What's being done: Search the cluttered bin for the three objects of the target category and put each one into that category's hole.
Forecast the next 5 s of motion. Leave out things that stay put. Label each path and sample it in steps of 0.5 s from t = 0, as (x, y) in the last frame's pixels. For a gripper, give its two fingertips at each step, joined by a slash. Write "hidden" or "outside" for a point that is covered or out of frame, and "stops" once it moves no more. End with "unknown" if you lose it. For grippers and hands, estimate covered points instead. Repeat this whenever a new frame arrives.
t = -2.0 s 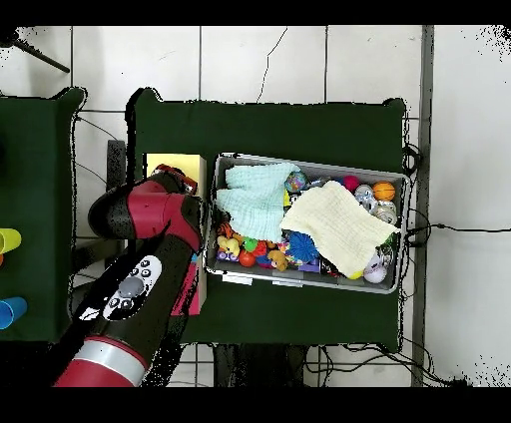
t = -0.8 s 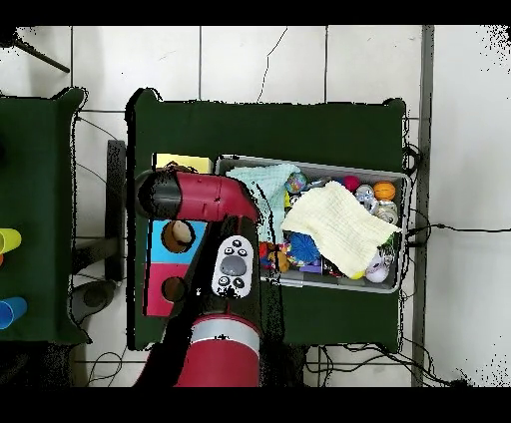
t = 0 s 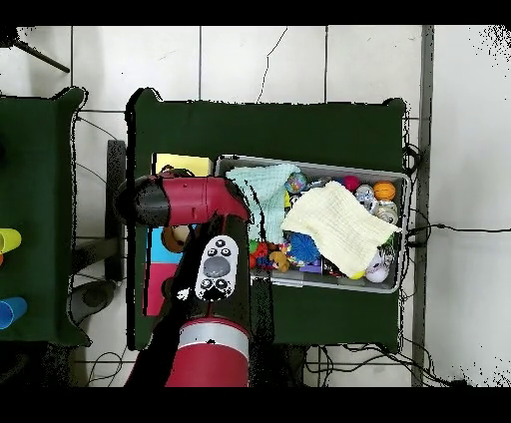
gripper: (193, 175)/(193, 175) (191, 174)/(191, 174) (189, 168)/(189, 168) (188, 158)/(203, 166) (187, 152)/(203, 161) (186, 156)/(194, 160) (187, 151)/(187, 151) (183, 149)/(183, 149) (178, 146)/(178, 146) (190, 157)/(190, 157) (208, 168)/(208, 168)

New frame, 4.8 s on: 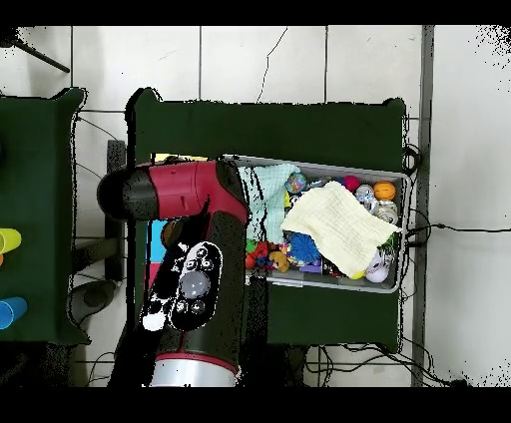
polka-dot cloth: hidden hidden (174, 178) (173, 179) (171, 180) (169, 183) (165, 188) (166, 188) (168, 183) (175, 176) (191, 165)
gripper: (206, 166)/(206, 166) (210, 178)/(210, 178) (210, 181)/(210, 181) (190, 174)/(190, 174) (175, 181)/(175, 181) (169, 183)/(169, 183) (170, 194)/(170, 194) (174, 187)/(174, 187) (172, 183)/(172, 183) (183, 169)/(183, 169) (214, 159)/(214, 159)

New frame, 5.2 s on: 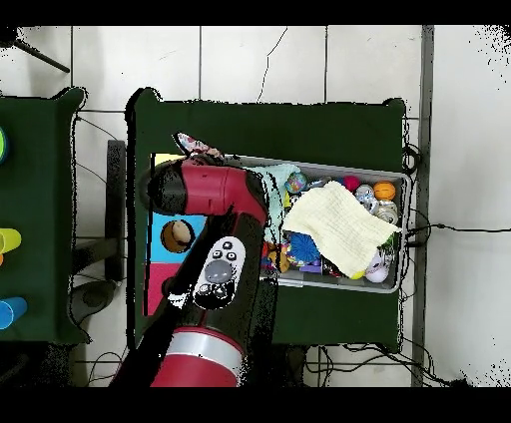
polka-dot cloth: (200, 161) (201, 161) (198, 154) (200, 163) (222, 163) (241, 158) (241, 157) hidden (242, 156) (242, 156) hidden
gripper: (224, 160)/(224, 160) (223, 160)/(223, 160) (209, 175)/(209, 175) (192, 187)/(192, 187) (187, 187)/(187, 187) (184, 178)/(184, 178) (191, 142)/(191, 142) (220, 83)/(220, 83) (255, 59)/(255, 59) (240, 55)/(259, 65) (235, 58)/(255, 67)

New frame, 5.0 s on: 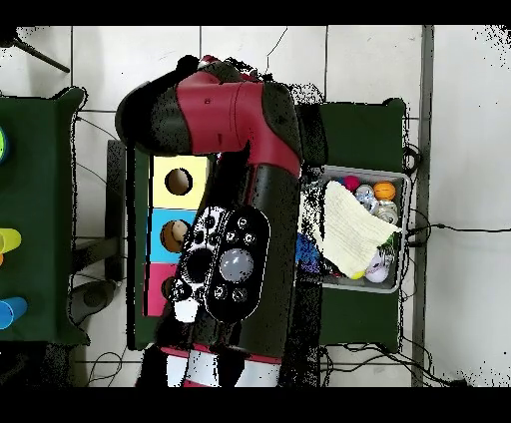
gripper: (235, 58)/(255, 67) (236, 64)/(255, 72) (248, 67)/(266, 76) (255, 69)/(273, 78) (247, 88)/(263, 96) (244, 96)/(260, 103) (245, 108)/(261, 114) (247, 112)/(263, 118) (252, 112)/(268, 119) (257, 119)/(272, 126) (257, 132)/(271, 139)

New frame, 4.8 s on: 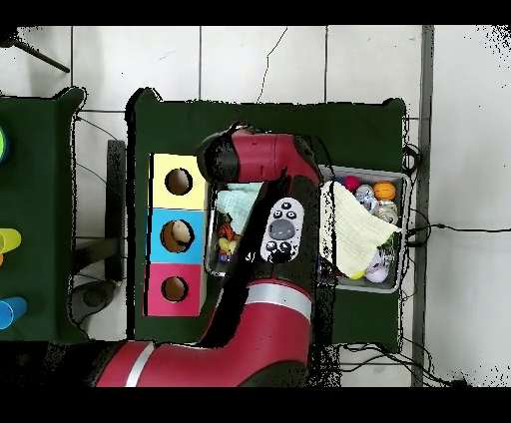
gripper: (258, 127)/(273, 134) (256, 137)/(269, 145) (263, 145)/(275, 155) (260, 140)/(272, 151) (214, 130)/(229, 139) (188, 141)/(204, 147) (220, 142)/(235, 148) (245, 145)/(259, 151) (247, 143)/(260, 148) (254, 145)/(254, 145) (253, 142)/(253, 142)

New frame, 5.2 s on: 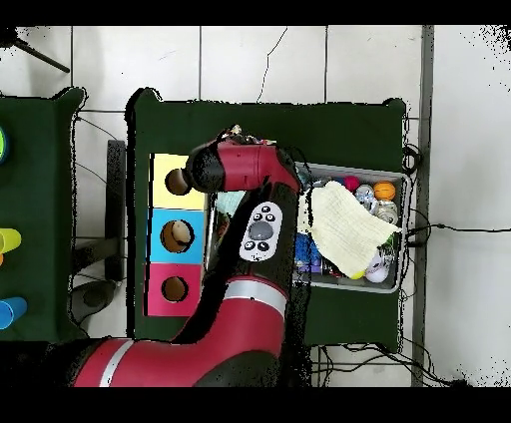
polka-dot cloth: (248, 148) (248, 126) (229, 117) (190, 135) (173, 157) (175, 170) (172, 175) (168, 182) (174, 185) (181, 182) (181, 180)
gripper: (252, 138)/(252, 138) (254, 107)/(254, 107) (240, 105)/(240, 105) (195, 121)/(195, 121) (180, 152)/(180, 152) (184, 165)/(184, 165) (181, 169)/(181, 169) (176, 178)/(176, 178) (179, 180)/(179, 180) (183, 174)/(183, 174) (183, 175)/(183, 175)

